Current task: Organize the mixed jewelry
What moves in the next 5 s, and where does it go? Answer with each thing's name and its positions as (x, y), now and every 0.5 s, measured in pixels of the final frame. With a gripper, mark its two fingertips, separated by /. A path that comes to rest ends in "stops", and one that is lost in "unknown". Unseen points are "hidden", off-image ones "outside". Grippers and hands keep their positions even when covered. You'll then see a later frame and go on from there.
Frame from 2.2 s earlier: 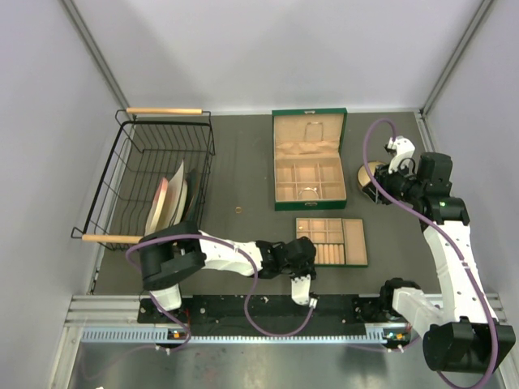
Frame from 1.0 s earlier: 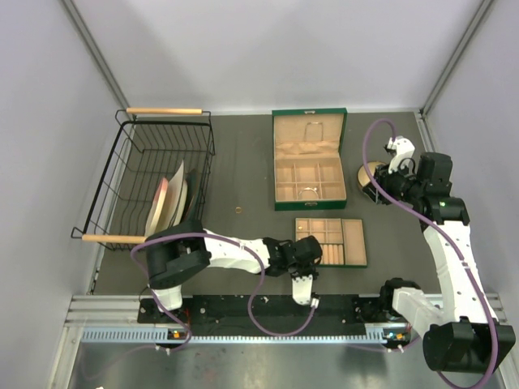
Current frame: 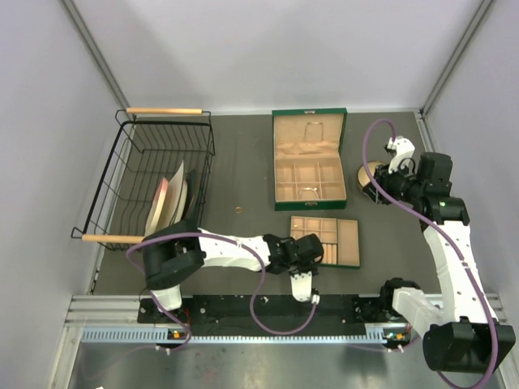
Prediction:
robot's left gripper: (310, 246)/(304, 248) (316, 234)/(311, 238) (278, 207)/(276, 215) (240, 197)/(243, 203) (240, 208)/(242, 213) (239, 208)/(240, 212) (239, 211)/(239, 213) (239, 213)/(239, 213) (244, 217)/(244, 217) (259, 216)/(259, 216) (272, 218)/(272, 218)
robot's right gripper: (364, 188)/(371, 185) (364, 188)/(371, 186) (361, 190)/(369, 186) (358, 192)/(367, 189) (358, 193)/(366, 190) (357, 194)/(365, 191) (357, 195)/(365, 192) (357, 195)/(365, 192) (355, 195)/(362, 192) (328, 195)/(334, 192) (301, 193)/(305, 192)

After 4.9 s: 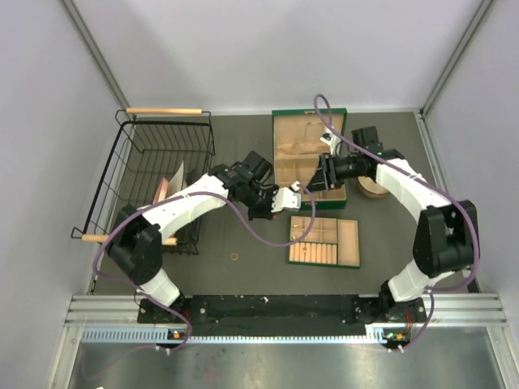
small gold ring: hidden hidden hidden hidden hidden hidden hidden (291, 190) (294, 162) (291, 154) (289, 154)
robot's left gripper: (272, 219)/(272, 219) (275, 215)/(275, 215) (278, 215)/(278, 215) (279, 215)/(279, 215) (279, 214)/(279, 214) (279, 214)/(279, 214) (277, 213)/(276, 215) (271, 193)/(273, 202) (281, 162)/(285, 167) (287, 156)/(290, 160) (286, 156)/(289, 159)
robot's right gripper: (304, 192)/(308, 191) (287, 195)/(291, 195) (282, 200)/(286, 200) (280, 204)/(283, 203) (278, 206)/(281, 205) (277, 208)/(278, 208) (278, 207)/(278, 207) (290, 190)/(290, 190) (295, 155)/(295, 155) (294, 152)/(294, 152) (291, 152)/(291, 152)

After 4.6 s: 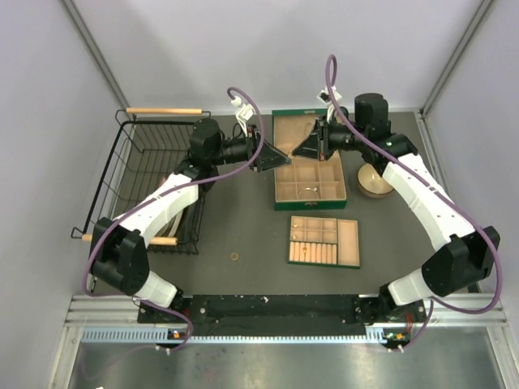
robot's left gripper: (287, 156)/(290, 160) (286, 156)/(289, 159) (288, 155)/(289, 156) (288, 156)/(288, 156) (287, 161)/(287, 161) (291, 193)/(291, 193) (297, 235)/(297, 235) (292, 237)/(292, 237) (299, 236)/(299, 236) (322, 245)/(322, 245) (324, 249)/(324, 249)
robot's right gripper: (292, 153)/(292, 153) (290, 152)/(290, 152) (290, 155)/(290, 155) (289, 155)/(289, 155) (292, 156)/(297, 153) (349, 140)/(356, 138) (358, 171)/(365, 169) (360, 182)/(366, 180) (357, 182)/(362, 181) (353, 184)/(359, 182) (351, 187)/(356, 185)

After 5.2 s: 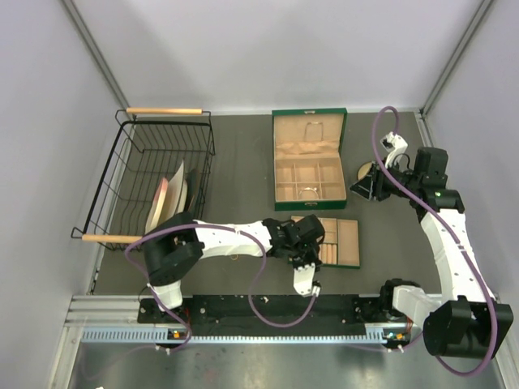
robot's left gripper: (318, 250)/(318, 250) (316, 249)/(316, 249) (316, 249)/(316, 249) (316, 250)/(316, 250) (316, 253)/(316, 253) (316, 252)/(316, 253) (320, 247)/(313, 249) (315, 234)/(308, 237) (279, 213)/(277, 221) (236, 248)/(236, 254) (241, 253)/(243, 258)

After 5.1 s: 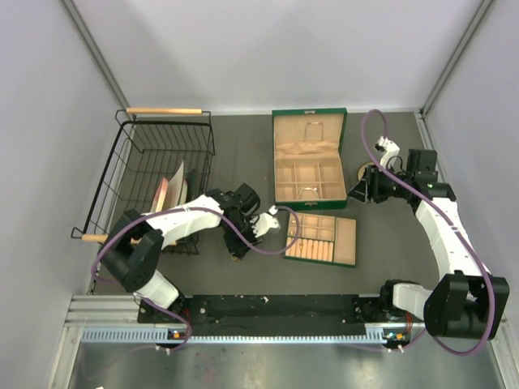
small gold ring: (234, 256) hidden hidden hidden hidden hidden (266, 206) (271, 201) stops
robot's left gripper: (240, 253)/(242, 258) (236, 254)/(238, 258) (236, 258)/(237, 261) (236, 259)/(236, 261) (236, 259)/(236, 259) (253, 241)/(253, 241) (266, 210)/(266, 210) (270, 205)/(270, 205) stops
robot's right gripper: (349, 194)/(356, 191) (349, 194)/(357, 191) (349, 194)/(357, 191) (349, 194)/(357, 191) (349, 194)/(357, 191) (347, 190)/(355, 187) (325, 185)/(331, 180) (308, 182)/(314, 176) (291, 188)/(297, 181) (281, 194)/(287, 186) (277, 199)/(281, 191)

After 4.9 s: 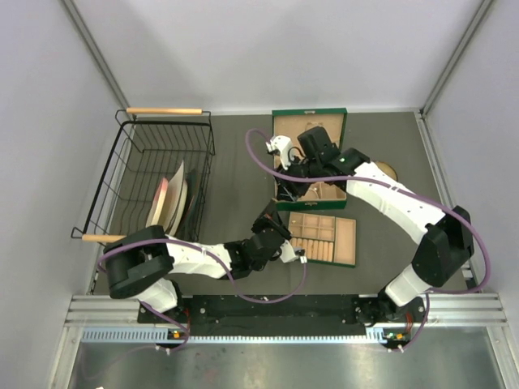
small gold ring: (273, 199) (273, 199) (273, 199) (273, 200) (282, 196) (302, 176) (298, 166) (295, 162) stops
robot's left gripper: (273, 202)/(273, 202) (273, 202)/(273, 202) (273, 202)/(273, 202) (273, 203)/(273, 203) (276, 195)/(272, 200) (267, 169)/(269, 178) (269, 180)/(273, 187) (282, 169)/(286, 176) (287, 163)/(291, 168) (289, 160)/(292, 165) (292, 164)/(292, 164)
robot's right gripper: (277, 198)/(282, 190) (275, 202)/(280, 195) (275, 202)/(277, 198) (275, 202)/(275, 201) (280, 196)/(280, 196) (308, 171)/(308, 171) (299, 164)/(299, 164) (294, 161)/(294, 161) stops

